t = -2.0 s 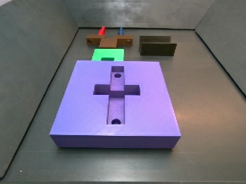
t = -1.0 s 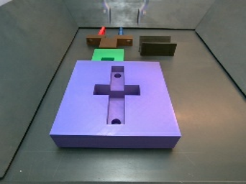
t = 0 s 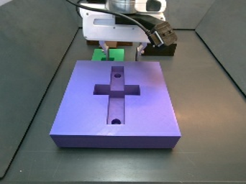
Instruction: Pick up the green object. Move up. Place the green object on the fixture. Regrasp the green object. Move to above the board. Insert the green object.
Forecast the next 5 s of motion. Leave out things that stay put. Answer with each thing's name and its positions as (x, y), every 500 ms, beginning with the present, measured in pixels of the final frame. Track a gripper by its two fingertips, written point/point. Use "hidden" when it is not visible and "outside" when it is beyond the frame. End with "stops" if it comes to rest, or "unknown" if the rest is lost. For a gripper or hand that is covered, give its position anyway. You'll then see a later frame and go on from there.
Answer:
green U-shaped block: (108, 59) (108, 59) (108, 59) (108, 58) (109, 58) (109, 58) (109, 48) (111, 43) (120, 36) (136, 30) (145, 28)
gripper: (136, 61)/(109, 60) (134, 66)/(108, 65) (133, 69)/(107, 68) (125, 69)/(113, 68) (125, 69)/(113, 69) (126, 69)/(114, 69) (126, 56)/(114, 56) (129, 49)/(116, 48) (139, 39)/(126, 39) (155, 31)/(141, 31) (166, 27)/(153, 28)

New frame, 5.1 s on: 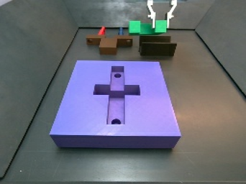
green U-shaped block: (147, 28) (151, 35) (155, 35) (160, 38) (161, 40) stops
gripper: (167, 28)/(154, 28) (168, 32)/(157, 33) (173, 31)/(162, 31) (180, 33)/(169, 34) (188, 34)/(163, 35) (189, 34)/(164, 34) (191, 31)/(166, 30) (191, 31)/(166, 30) (189, 28)/(164, 29) (187, 31)/(162, 32) (187, 36)/(163, 36)

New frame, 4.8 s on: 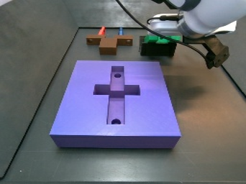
green U-shaped block: (161, 40) (161, 40) (162, 40) (162, 40) (166, 30) hidden hidden hidden (96, 0) (94, 1) (112, 25)
gripper: (186, 36)/(162, 36) (181, 37)/(170, 36) (180, 37)/(170, 37) (180, 37)/(170, 36) (185, 26)/(174, 26) outside outside outside outside outside (149, 6)/(124, 5)

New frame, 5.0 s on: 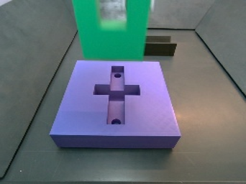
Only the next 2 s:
green U-shaped block: (112, 25) (121, 54) (120, 66) (118, 71) (116, 73)
gripper: (149, 6)/(124, 5) (152, 39)/(130, 40) (148, 54)/(129, 54) (146, 57)/(127, 57) (143, 67)/(124, 67)

